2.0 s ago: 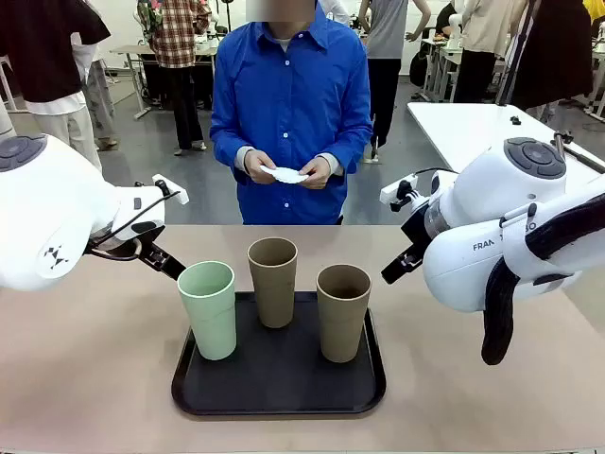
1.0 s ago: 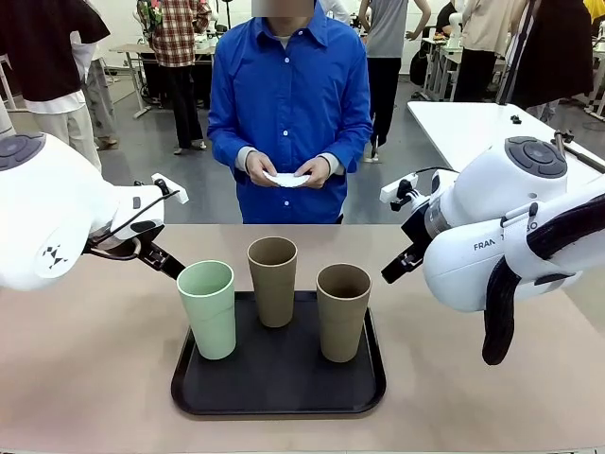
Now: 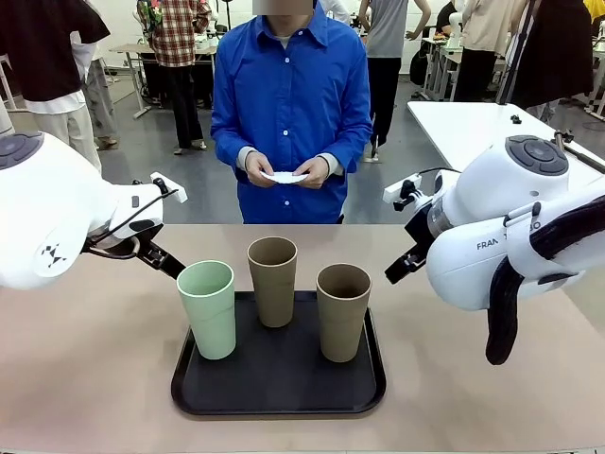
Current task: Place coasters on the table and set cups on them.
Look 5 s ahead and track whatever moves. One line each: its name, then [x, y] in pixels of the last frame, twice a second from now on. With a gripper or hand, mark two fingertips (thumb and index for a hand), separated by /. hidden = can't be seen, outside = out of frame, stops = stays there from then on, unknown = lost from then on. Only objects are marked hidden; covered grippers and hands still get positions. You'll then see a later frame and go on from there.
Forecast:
white paper coaster: [285, 177] [285, 177] [283, 176] [283, 176] [282, 176] [282, 176] [282, 176] [282, 176] [277, 189] [279, 243] [285, 256]
hand on the left: [273, 174]/[275, 183] [273, 174]/[275, 183] [271, 174]/[273, 182] [271, 173]/[273, 182] [271, 174]/[273, 182] [270, 174]/[272, 182] [271, 174]/[272, 182] [269, 175]/[272, 182] [262, 185]/[264, 191] [264, 233]/[258, 239] [271, 244]/[262, 250]
robot's left gripper: [181, 277]/[150, 256] [142, 259]/[110, 236] [70, 302]/[39, 271] [77, 302]/[46, 273] [78, 264]/[56, 273] outside outside outside stops
robot's right gripper: [425, 259]/[393, 280] [473, 258]/[433, 281] [502, 257]/[455, 289] [498, 260]/[451, 289] [529, 282]/[489, 262] [574, 278]/[553, 232] outside outside stops

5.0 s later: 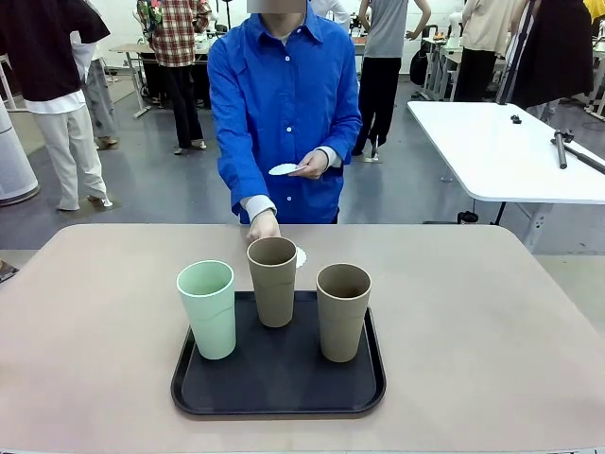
white paper coaster: [287, 169] [275, 177] [261, 183] [266, 184] [276, 185] [283, 185] stops
hand on the left: [271, 244]/[262, 250] [257, 174]/[263, 190] [252, 181]/[255, 189] [258, 182]/[260, 191] [268, 183]/[268, 192] [274, 183]/[274, 192] [275, 182]/[275, 191] stops
hand on the right: [298, 166]/[289, 174] [287, 172]/[279, 182] [271, 180]/[265, 188] [274, 181]/[271, 189] [283, 181]/[283, 190] [289, 180]/[291, 189] [290, 178]/[293, 188] stops
robot's right gripper: outside outside outside outside outside outside outside [524, 213]/[514, 214] [468, 246]/[456, 266] [463, 237]/[459, 259] [440, 221]/[453, 251]

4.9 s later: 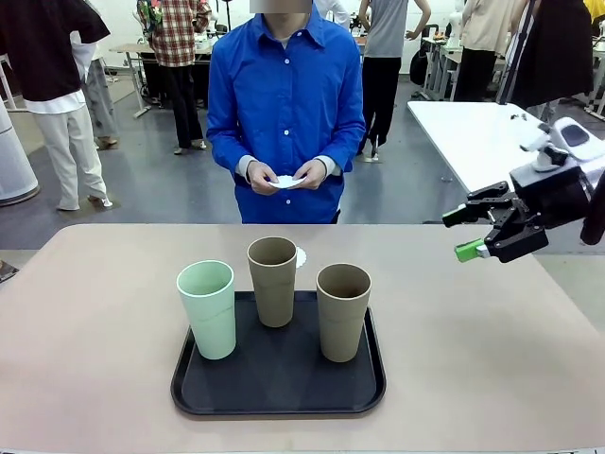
robot's right gripper: [445, 223]/[456, 254] [428, 246]/[447, 275] [416, 276]/[429, 306] [417, 277]/[431, 306] [410, 276]/[426, 306] [398, 286]/[412, 318] [380, 300]/[392, 330] [368, 301]/[380, 331] [356, 303]/[368, 332] [344, 309]/[357, 339] [328, 312]/[340, 342]

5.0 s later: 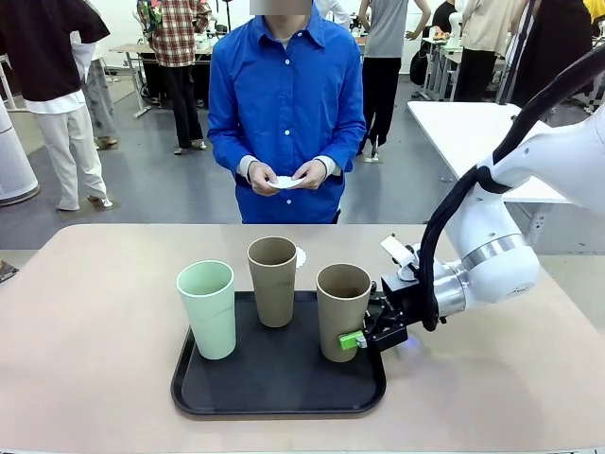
brown cup: [342, 312] [340, 305] [344, 252] [329, 161] [325, 144] [317, 158] [302, 176] [293, 187] [293, 185] [293, 198] [283, 204]
robot's right gripper: [328, 312]/[340, 342] [320, 324]/[323, 331] [328, 255]/[338, 279] [313, 156]/[318, 171] [309, 154]/[312, 168] [306, 165]/[307, 178] [291, 184]/[292, 195] [284, 194]/[284, 205] [284, 192]/[285, 203] [284, 204]/[284, 216] [273, 209]/[273, 222]

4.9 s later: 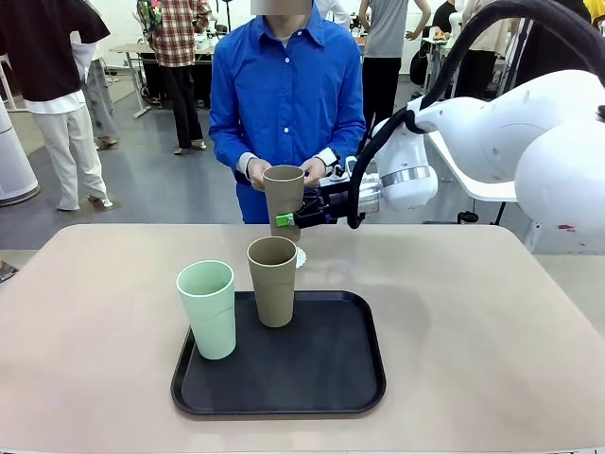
brown cup: [285, 203] [278, 205] [280, 212] [283, 218] [284, 223] stops
robot's right gripper: [276, 209]/[276, 221] [270, 210]/[270, 222] [271, 213]/[271, 226] [277, 225]/[278, 238] [275, 229]/[276, 242] [275, 229]/[276, 243] [278, 229]/[279, 244] [278, 229]/[280, 243] [280, 230]/[283, 244] [285, 228]/[289, 242] [293, 227]/[296, 240]

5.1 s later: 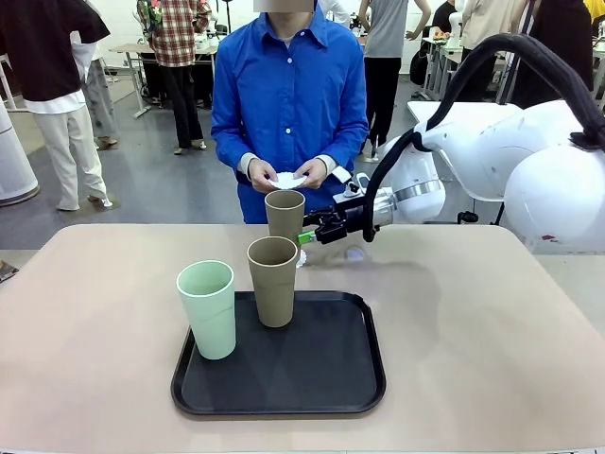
robot's right gripper: [295, 225]/[299, 239] [332, 218]/[329, 228] [357, 213]/[338, 222] [364, 202]/[334, 214] [366, 204]/[336, 215] [366, 204]/[336, 216] [376, 198]/[344, 208] [490, 207]/[446, 210] [518, 229]/[473, 228] [547, 233]/[523, 207] [569, 256]/[569, 220]

